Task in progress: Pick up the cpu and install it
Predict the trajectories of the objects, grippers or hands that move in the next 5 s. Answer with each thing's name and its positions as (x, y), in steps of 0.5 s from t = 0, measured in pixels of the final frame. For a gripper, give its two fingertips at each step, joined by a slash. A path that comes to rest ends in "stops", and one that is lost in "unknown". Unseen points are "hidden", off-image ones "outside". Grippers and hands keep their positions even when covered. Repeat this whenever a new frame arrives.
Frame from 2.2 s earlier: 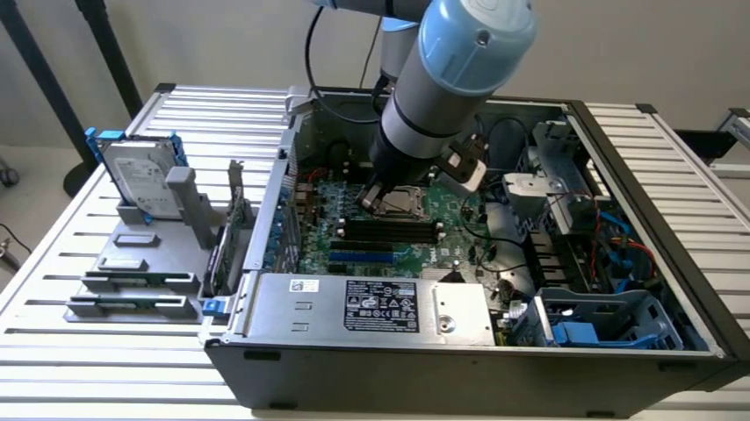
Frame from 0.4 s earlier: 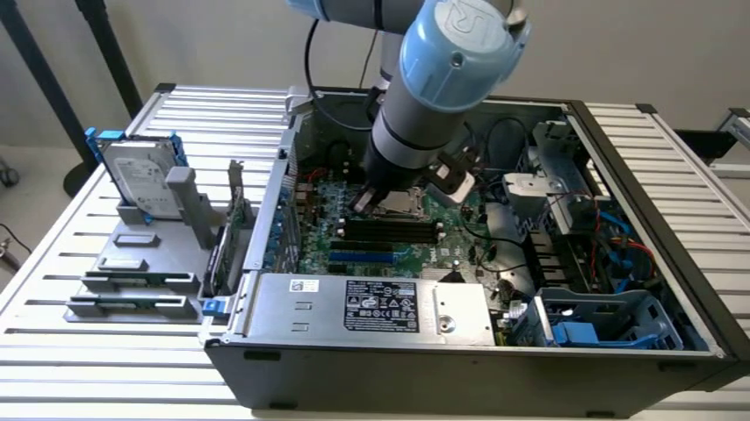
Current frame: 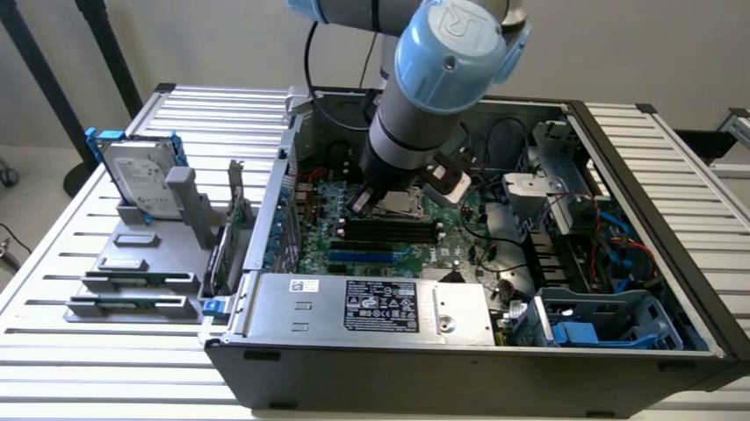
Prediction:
gripper: (370, 206)/(371, 206) (369, 205)/(370, 205) (370, 206)/(370, 206) (370, 201)/(370, 201) (371, 192)/(371, 192) (376, 189)/(376, 189) (378, 192)/(378, 192) (378, 197)/(378, 197) (378, 202)/(378, 202) (371, 206)/(371, 206) (371, 209)/(371, 209)

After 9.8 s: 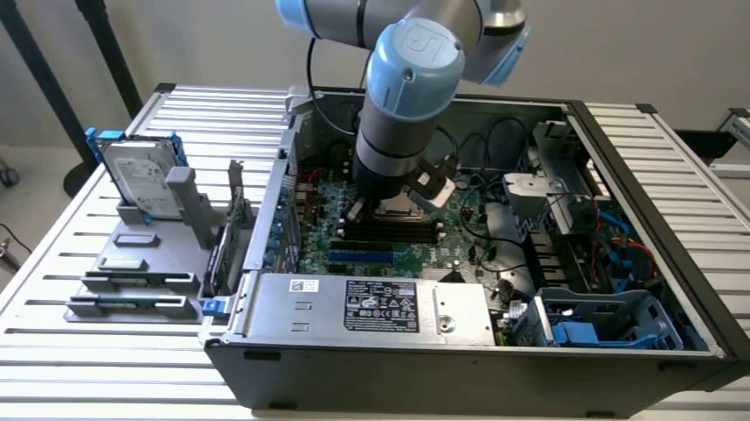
gripper: (369, 217)/(369, 217) (369, 211)/(369, 211) (367, 203)/(367, 203) (365, 198)/(366, 198) (364, 196)/(364, 196) stops

